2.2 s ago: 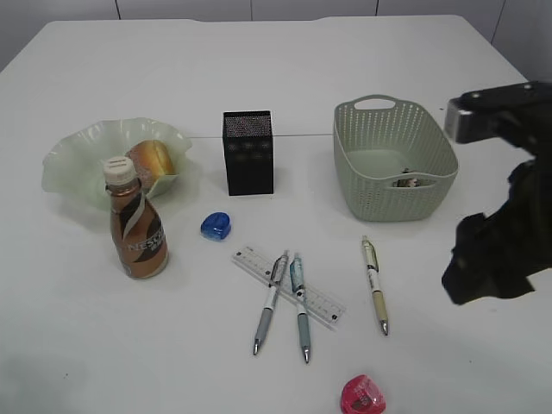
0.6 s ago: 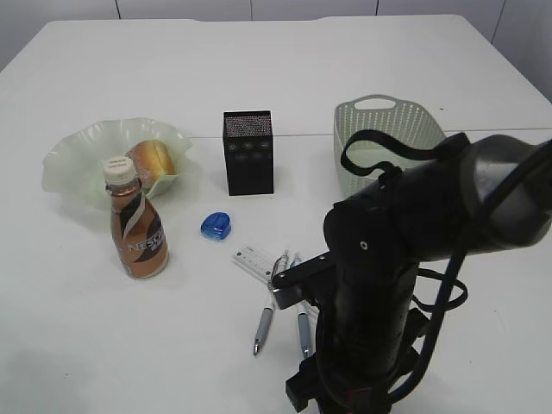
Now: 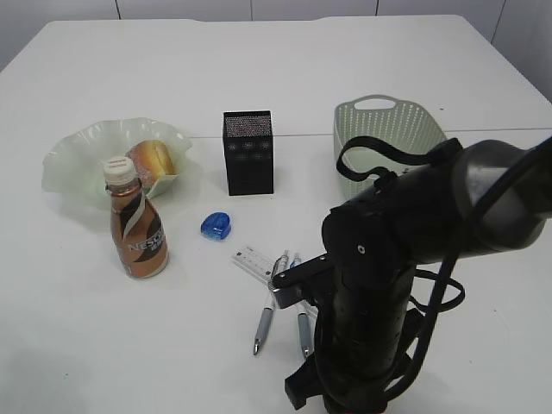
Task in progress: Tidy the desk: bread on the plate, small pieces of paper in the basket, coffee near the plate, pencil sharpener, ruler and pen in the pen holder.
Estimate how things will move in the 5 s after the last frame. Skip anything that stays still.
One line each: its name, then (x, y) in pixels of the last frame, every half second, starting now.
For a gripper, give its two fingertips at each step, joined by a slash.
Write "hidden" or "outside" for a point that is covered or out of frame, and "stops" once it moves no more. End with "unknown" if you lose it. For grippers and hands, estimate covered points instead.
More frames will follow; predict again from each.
pink pencil sharpener: (363, 396) (348, 340) (356, 176) (303, 95) (264, 95) (258, 105) (255, 103) (253, 102) hidden hidden hidden
robot's left gripper: outside outside outside/(9, 267) outside/(14, 262) stops
robot's right gripper: outside/(366, 399) (322, 356)/(353, 339) (333, 174)/(362, 171) (282, 73)/(306, 80) (250, 80)/(270, 87) (244, 98)/(262, 104) (243, 90)/(261, 96) (241, 88)/(260, 95) (237, 84)/(261, 95) (249, 91)/(275, 99) (298, 76)/(330, 81)

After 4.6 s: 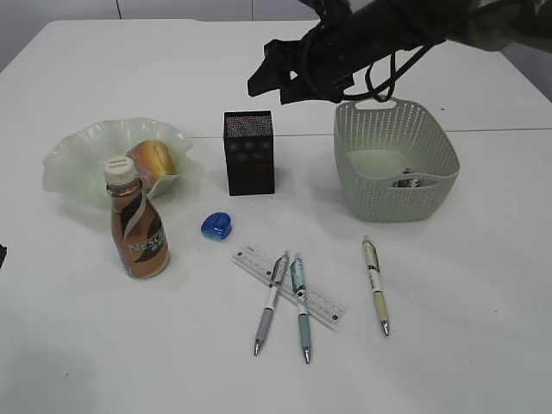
robot's left gripper: outside/(14, 260) outside/(14, 260) outside/(14, 260) outside/(11, 246) (44, 99)/(73, 98) (160, 112)/(186, 115) (202, 158)/(225, 162) (207, 198)/(237, 205) (212, 214)/(243, 222) (215, 222)/(246, 230) (219, 222)/(249, 228)
robot's right gripper: (252, 89)/(278, 96) (306, 72)/(339, 77) (378, 141)/(414, 139) (461, 253)/(502, 244) (474, 243)/(518, 235) (521, 259)/outside (535, 254)/outside (536, 254)/outside (524, 261)/outside stops

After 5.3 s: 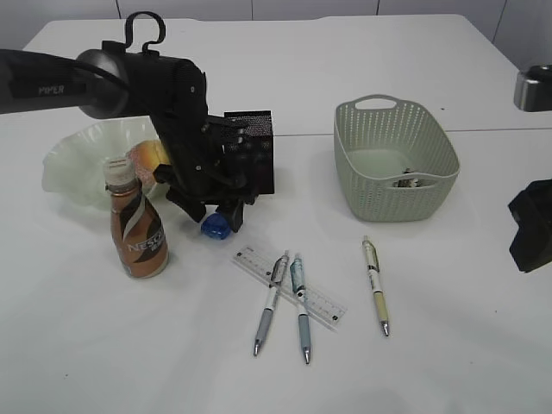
blue pencil sharpener: (216, 226) (215, 227) (214, 227) (216, 193) (228, 117) (243, 103) (247, 115) hidden hidden hidden hidden
robot's left gripper: (219, 230)/(249, 237) (222, 233)/(246, 238) (223, 240)/(243, 245) (222, 224)/(242, 229) (238, 127)/(259, 130) (252, 108)/(272, 110) (252, 125)/(273, 128) (247, 124)/(278, 128) (162, 78)/(190, 88) (74, 92)/(104, 98) outside
robot's right gripper: (523, 260)/outside (523, 260)/outside (523, 260)/outside (523, 260)/outside (523, 260)/outside (523, 260)/outside (523, 261)/outside (522, 261)/outside (517, 250)/outside (512, 214)/outside (472, 240)/(517, 232)

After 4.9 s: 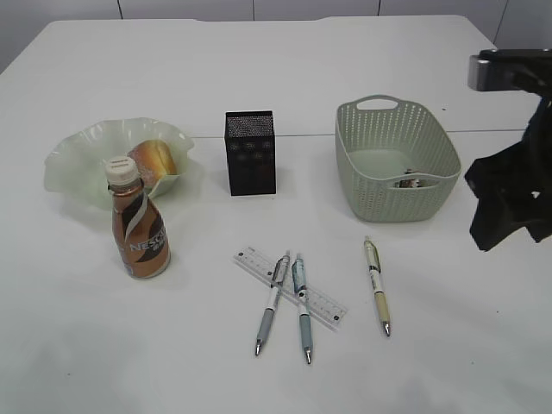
clear plastic ruler: (289, 287) (289, 287) (289, 287) (289, 287) (289, 287) (289, 287) (289, 287) (289, 287) (291, 287) (291, 280) (282, 224)
robot's right gripper: (482, 240)/(528, 233) (377, 186)/(414, 172) (275, 175)/(305, 161) (247, 219)/(272, 202) (239, 251)/(263, 232) (239, 254)/(261, 234) (242, 273)/(264, 253) (244, 274)/(265, 254) (245, 275)/(265, 256) (252, 270)/(265, 257) (234, 216)/(250, 208)

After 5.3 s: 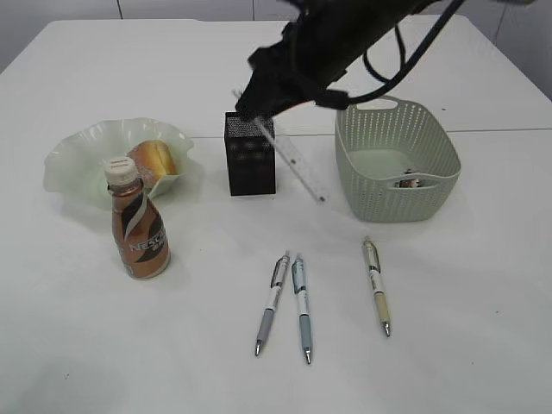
clear plastic ruler: (280, 147) (298, 59) (280, 55) (270, 58) (262, 60) (254, 62) (255, 71) (253, 90) (244, 154) stops
robot's right gripper: (243, 118)/(258, 116) outside outside (256, 9)/(266, 8) (247, 2)/outside (241, 21)/(250, 18) (242, 31)/(252, 28) (242, 32)/(252, 28) (242, 32)/(254, 28) (263, 50)/(278, 51) (276, 48)/(298, 47)

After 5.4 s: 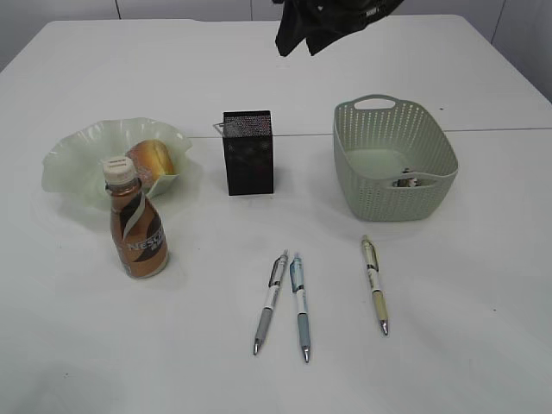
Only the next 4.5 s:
beige and white pen: (375, 285) (375, 285) (375, 285) (375, 285) (375, 285) (375, 285) (374, 285) (370, 284) (324, 214) (287, 101)
robot's left gripper: outside outside outside/(1, 255) outside/(2, 254) outside/(2, 252) outside/(2, 252) outside/(3, 252) outside/(2, 254) outside/(2, 254) outside
robot's right gripper: (280, 46)/(306, 46) (348, 72)/(378, 70) (391, 235)/(424, 231) (375, 262)/(406, 260) (365, 278)/(395, 277) (354, 277)/(383, 276) (357, 284)/(382, 283) (366, 283)/(372, 283) (323, 233)/(328, 232) (287, 82)/(291, 83)

